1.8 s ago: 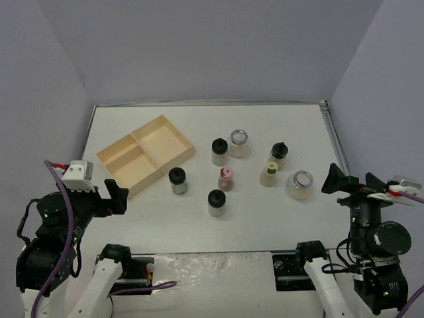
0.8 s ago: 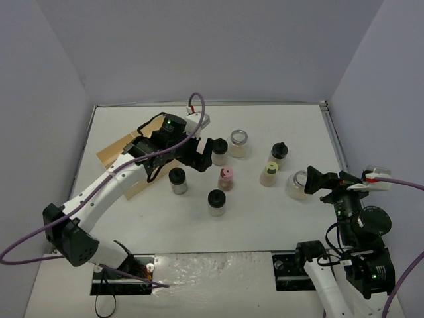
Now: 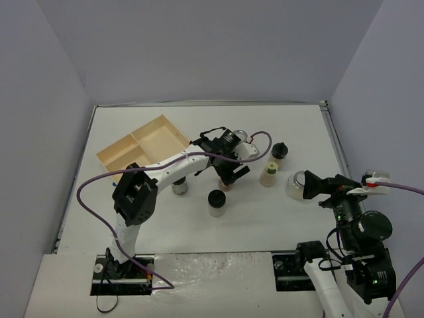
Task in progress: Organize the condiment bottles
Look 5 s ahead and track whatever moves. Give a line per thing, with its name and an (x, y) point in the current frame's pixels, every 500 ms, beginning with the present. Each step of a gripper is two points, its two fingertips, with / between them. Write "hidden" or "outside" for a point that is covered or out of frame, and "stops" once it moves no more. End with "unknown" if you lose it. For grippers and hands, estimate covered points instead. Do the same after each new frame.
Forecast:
pink-capped spice bottle: (226, 179) (223, 174) (184, 151) (128, 134) (116, 144) (122, 140) (127, 141) stops
robot's left gripper: (226, 169)/(233, 183) (227, 173)/(231, 181) (205, 145)/(213, 152) (113, 133)/(123, 131) (110, 139)/(119, 136) (114, 138)/(122, 135) (122, 139)/(130, 136) (120, 142)/(138, 136) (109, 137)/(133, 129) (123, 181)/(147, 180) (120, 184)/(145, 184)
robot's right gripper: (307, 171)/(334, 174) (308, 172)/(335, 175) (307, 173)/(334, 176) (299, 173)/(325, 174) (293, 176)/(318, 175) (292, 177)/(317, 176) (292, 178)/(316, 177) (292, 177)/(317, 177) (285, 167)/(309, 170) (263, 163)/(286, 165) (260, 166)/(279, 167)

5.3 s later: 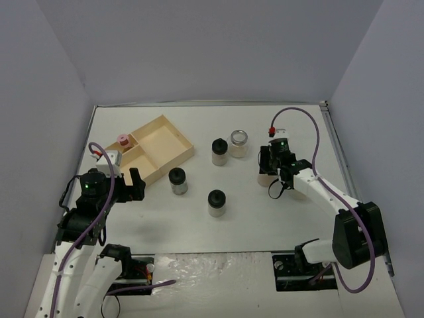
yellow-capped spice bottle: (267, 174) (230, 167) (213, 174) (210, 176) (210, 176) (210, 176) (210, 175) (180, 154) (128, 138) (103, 149) (107, 148)
robot's left gripper: (120, 183)/(144, 183) (121, 183)/(145, 184) (123, 184)/(147, 184) (136, 178)/(159, 181) (183, 156)/(203, 168) (203, 163)/(219, 175) (208, 168)/(215, 174) (198, 152)/(206, 157) (106, 142)/(116, 140) (99, 147)/(108, 143) (100, 144)/(109, 140)
robot's right gripper: (263, 167)/(272, 167) (224, 163)/(232, 159) (204, 172)/(211, 167) (203, 172)/(221, 159) (257, 163)/(283, 156) (271, 178)/(295, 174) (270, 179)/(295, 176) (271, 180)/(295, 177) (268, 181)/(292, 177) (265, 184)/(288, 179) (265, 186)/(288, 180)

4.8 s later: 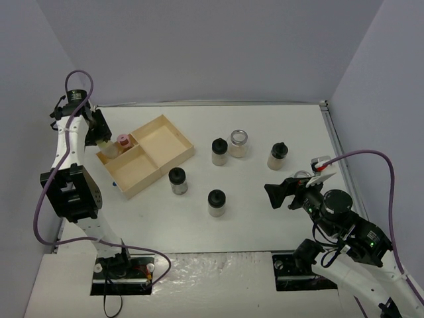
clear glass jar: (299, 185) (299, 185) (299, 185) (299, 185) hidden hidden (299, 185) (299, 185) (294, 184) (260, 177) (230, 176)
robot's left gripper: (100, 144)/(109, 140) (102, 148)/(111, 144) (102, 154)/(118, 147) (102, 153)/(124, 143) (152, 173)/(174, 175) (164, 167)/(186, 174) (146, 166)/(170, 173) (133, 164)/(159, 168) (133, 164)/(158, 168) (133, 164)/(158, 168) (142, 168)/(166, 173)
robot's right gripper: (266, 186)/(289, 180) (265, 186)/(288, 181) (265, 187)/(287, 182) (262, 186)/(285, 182) (257, 186)/(280, 183) (258, 182)/(282, 182) (290, 169)/(313, 181) (293, 178)/(314, 189) (293, 178)/(307, 185) (261, 177)/(275, 179) (221, 174)/(235, 172)

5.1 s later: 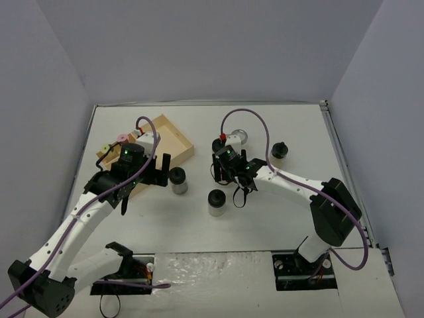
clear glass jar: (226, 176) (226, 176) (226, 176) (226, 176) (227, 176) (226, 177) (211, 160) (183, 133) (158, 127) stops
robot's left gripper: (145, 169)/(169, 175) (165, 165)/(186, 172) (203, 159)/(221, 172) (223, 165)/(236, 181) (224, 168)/(234, 184) (225, 171)/(234, 185) (212, 155)/(224, 169) (158, 121)/(175, 131) (153, 120)/(167, 130) (155, 122)/(167, 131) (150, 124)/(163, 132)
robot's right gripper: (220, 174)/(234, 172) (218, 171)/(241, 166) (260, 172)/(285, 175) (272, 180)/(296, 186) (272, 182)/(296, 188) (272, 183)/(296, 189) (273, 183)/(296, 189) (272, 184)/(295, 189) (265, 184)/(289, 188) (259, 183)/(282, 186) (254, 184)/(278, 187)

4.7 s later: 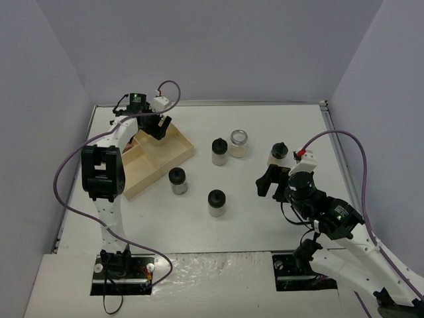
clear glass jar: (238, 144) (238, 144) (238, 144) (238, 144) (238, 144) (238, 143) (243, 151) (236, 165) (219, 174) (211, 176) (211, 176)
robot's left gripper: (153, 126)/(166, 135) (150, 124)/(163, 132) (147, 123)/(163, 132) (127, 100)/(150, 104) (129, 161)/(151, 162) (124, 163)/(148, 163) (125, 163)/(148, 163) (127, 163)/(150, 163) (128, 163)/(151, 164) (131, 162)/(153, 164) (159, 156)/(180, 165)
robot's right gripper: (257, 182)/(281, 185) (254, 184)/(277, 187) (252, 185)/(275, 187) (246, 158)/(271, 159) (235, 131)/(257, 130) (230, 138)/(251, 137) (235, 138)/(249, 138) (234, 165)/(248, 160) (213, 173)/(224, 165) (205, 175)/(215, 165) (210, 160)/(228, 145)

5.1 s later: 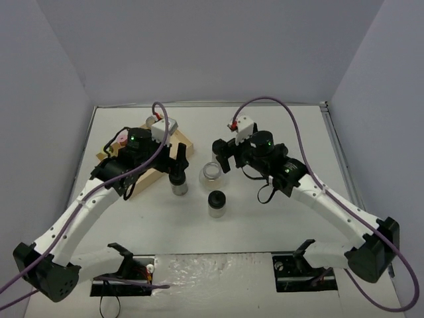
clear glass jar: (211, 176) (211, 176) (212, 176) (210, 172) (206, 166) (196, 155) (170, 136) (166, 143) (168, 142) stops
robot's left gripper: (169, 154)/(190, 164) (202, 162)/(220, 175) (205, 168)/(221, 182) (209, 168)/(219, 177) (202, 159)/(213, 169) (193, 156)/(203, 165) (163, 132)/(175, 138) (161, 140)/(171, 144) (167, 147)/(170, 149) (146, 127)/(167, 134) (160, 170)/(181, 178)
robot's right gripper: (217, 156)/(238, 143) (258, 175)/(282, 176) (263, 178)/(286, 181) (264, 180)/(287, 183) (264, 180)/(287, 184) (264, 181)/(287, 184) (264, 181)/(287, 184) stops

